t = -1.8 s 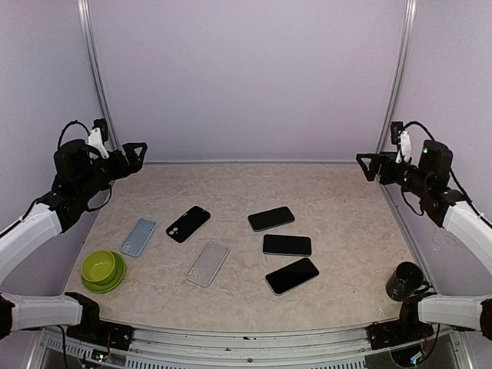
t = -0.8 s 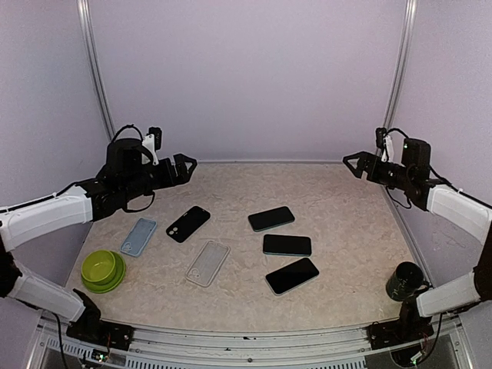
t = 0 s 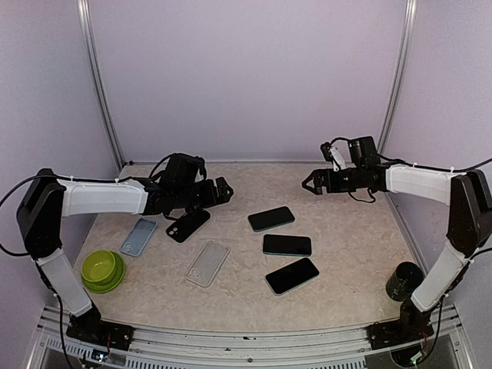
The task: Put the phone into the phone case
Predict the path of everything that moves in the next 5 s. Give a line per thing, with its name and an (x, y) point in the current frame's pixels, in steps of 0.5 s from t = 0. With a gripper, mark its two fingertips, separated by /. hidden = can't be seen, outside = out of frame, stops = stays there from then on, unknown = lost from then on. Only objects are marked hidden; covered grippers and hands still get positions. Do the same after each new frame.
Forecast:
black phone with teal edge: (271, 218) (271, 218) (271, 218) (273, 218) (276, 218) (279, 217) (282, 217) stops
robot's left gripper: (206, 201)/(232, 192) (227, 212)/(253, 204) (237, 219)/(262, 211) (244, 220)/(267, 211) (252, 218)/(274, 209) (260, 213)/(281, 203) (241, 207)/(264, 198) (219, 208)/(245, 199) (211, 210)/(237, 202) (205, 211)/(232, 202) (205, 212)/(231, 203)
robot's right gripper: (304, 185)/(324, 183) (298, 194)/(318, 188) (301, 193)/(322, 185) (304, 197)/(321, 180) (302, 208)/(313, 186) (298, 220)/(303, 197) (295, 221)/(298, 198) (291, 220)/(293, 198) (286, 221)/(286, 200) (285, 224)/(284, 204) (285, 225)/(285, 206)

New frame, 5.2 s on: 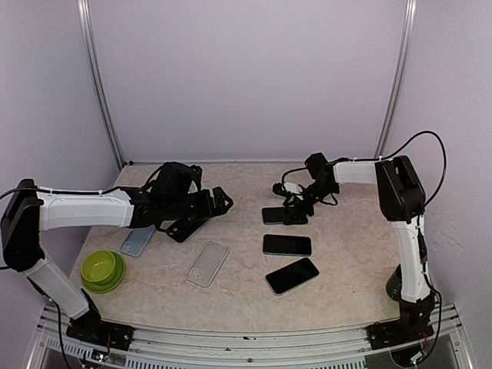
black phone with teal edge: (284, 215) (284, 215) (282, 211) (277, 210) (272, 213) (269, 213) (268, 210) (268, 210) (266, 210) (259, 210) (253, 206)
robot's left gripper: (205, 212)/(231, 203) (205, 213)/(232, 204) (206, 218)/(233, 209) (211, 214)/(237, 206) (227, 210)/(249, 204) (245, 209)/(259, 204) (252, 212)/(260, 209) (256, 212)/(258, 212) (257, 212)/(258, 211) (248, 215)/(249, 215) (239, 208)/(241, 208)
robot's right gripper: (285, 224)/(285, 206) (285, 223)/(285, 208) (283, 221)/(285, 206) (280, 211)/(284, 194) (272, 226)/(276, 204) (270, 227)/(276, 203) (267, 223)/(274, 198) (267, 225)/(273, 199) (267, 225)/(274, 199) (266, 216)/(280, 183) (259, 190)/(278, 167)

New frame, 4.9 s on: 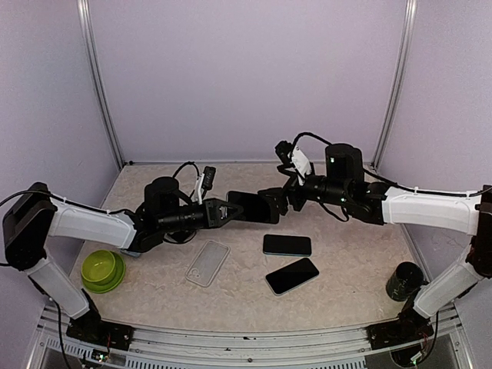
black phone with teal edge: (253, 208) (255, 200) (259, 196) (264, 193) (268, 195) (269, 196) (269, 198) (267, 203) stops
robot's left gripper: (240, 209)/(242, 209) (240, 202)/(241, 202) (244, 199)/(245, 199) (249, 196)/(249, 196) (254, 198)/(254, 198) (253, 199)/(254, 198) (252, 199)/(253, 197) (238, 209)/(245, 205) (212, 217)/(233, 213) (192, 236)/(216, 237) (194, 246)/(210, 249)
robot's right gripper: (260, 193)/(279, 169) (267, 184)/(282, 170) (277, 179)/(282, 180) (274, 187)/(275, 189) (271, 196)/(271, 198) (271, 200)/(271, 200) (272, 200)/(272, 200) (270, 206)/(270, 206) (271, 210)/(271, 210) (272, 207)/(272, 206) (274, 206)/(274, 206)

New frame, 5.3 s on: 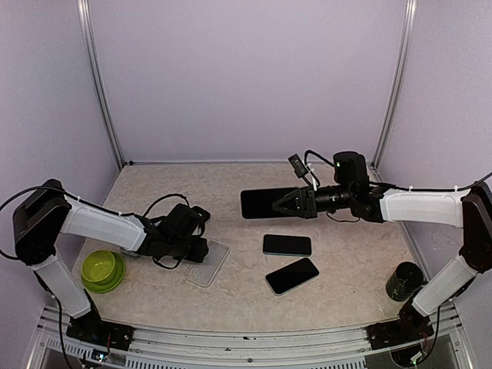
clear phone case: (208, 263) (208, 263) (215, 255) (227, 242) (233, 235) (236, 241) stops
robot's left gripper: (197, 249)/(207, 251) (200, 251)/(203, 251) (207, 245)/(208, 245) (220, 222)/(221, 223) (231, 223)/(231, 223) (237, 226)/(239, 229) (225, 210)/(236, 217) (197, 216)/(222, 216) (195, 236)/(223, 227) (199, 242)/(223, 226) (210, 249)/(232, 232)

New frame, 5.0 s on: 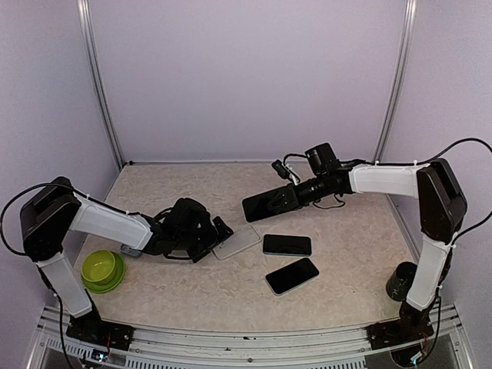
black phone with teal edge: (268, 204) (270, 210) (266, 216) (261, 217) (258, 215) (258, 218) (257, 222) (255, 226) (253, 228) (252, 230) (250, 231)
clear phone case: (236, 241) (240, 239) (242, 237) stops
robot's left gripper: (209, 250)/(232, 232) (215, 245)/(237, 228) (216, 241)/(239, 224) (213, 231)/(236, 216) (214, 229)/(236, 215) (212, 231)/(235, 217) (215, 233)/(238, 219) (215, 238)/(238, 223) (217, 239)/(241, 225) stops
robot's right gripper: (270, 206)/(271, 206) (272, 213)/(273, 213) (269, 217)/(269, 218) (265, 218)/(265, 218) (263, 216)/(264, 216) (262, 219)/(263, 220) (261, 222)/(262, 222) (259, 227)/(260, 227) (258, 229)/(259, 230) (256, 231)/(257, 232) (254, 233)/(254, 233)

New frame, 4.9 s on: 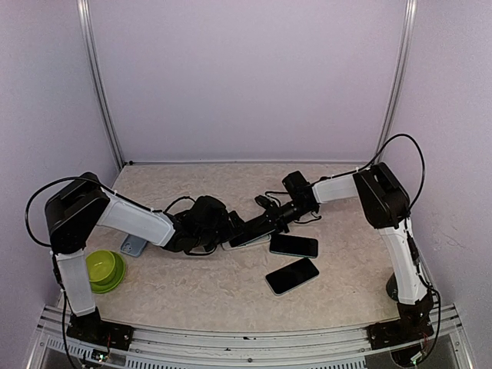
robot's left gripper: (220, 238)/(244, 224) (220, 238)/(244, 225) (220, 238)/(245, 225) (220, 238)/(244, 225) (218, 237)/(243, 224) (217, 239)/(241, 225) (218, 240)/(242, 226) (219, 238)/(243, 224) (222, 226)/(244, 211) (224, 223)/(245, 210) (219, 224)/(240, 210)
robot's right gripper: (254, 233)/(255, 233) (252, 233)/(253, 234) (247, 234)/(248, 235) (246, 234)/(247, 235) (245, 234)/(245, 235) (244, 235)/(245, 236) (244, 234)/(244, 235) (245, 233)/(245, 234) (250, 234)/(250, 235) stops

